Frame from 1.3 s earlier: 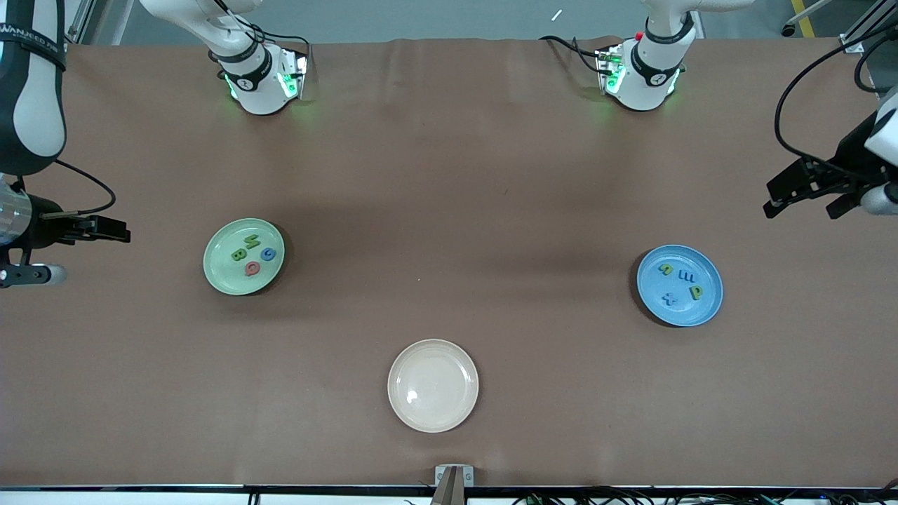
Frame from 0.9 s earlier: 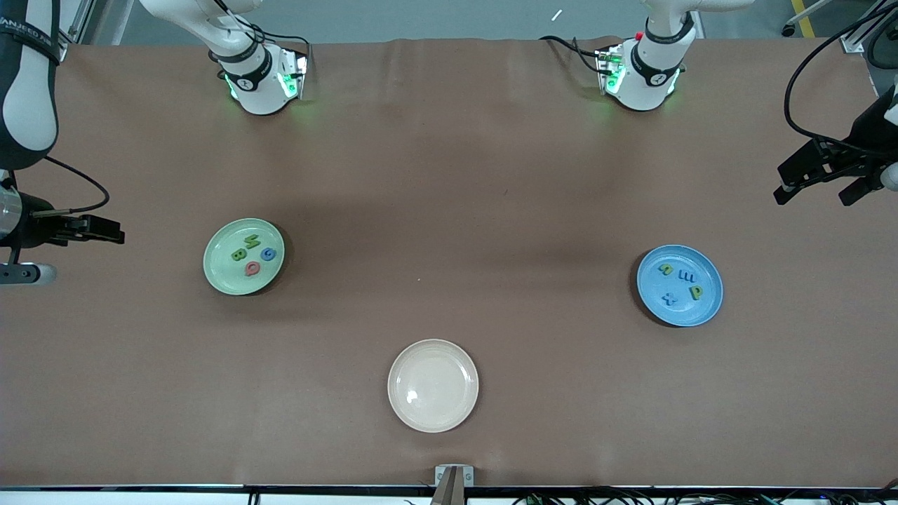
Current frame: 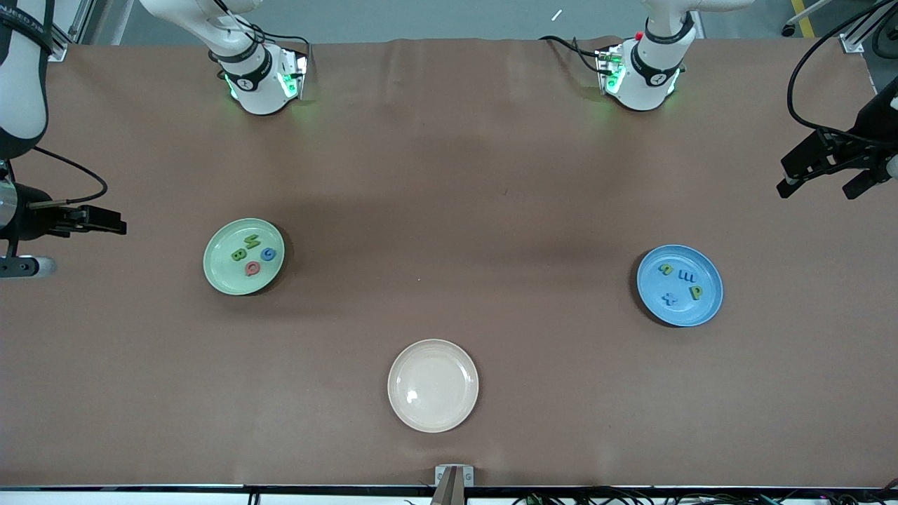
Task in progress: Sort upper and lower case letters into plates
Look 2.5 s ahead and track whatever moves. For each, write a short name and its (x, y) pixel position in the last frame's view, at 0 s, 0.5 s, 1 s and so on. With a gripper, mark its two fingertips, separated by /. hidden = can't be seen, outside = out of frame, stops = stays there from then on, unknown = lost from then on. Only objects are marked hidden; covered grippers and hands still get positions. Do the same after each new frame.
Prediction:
robot's right gripper: (71, 232)/(123, 229) (63, 224)/(115, 222) (61, 206)/(114, 204) (61, 191)/(114, 189) (61, 179)/(114, 176) (60, 165)/(113, 161)

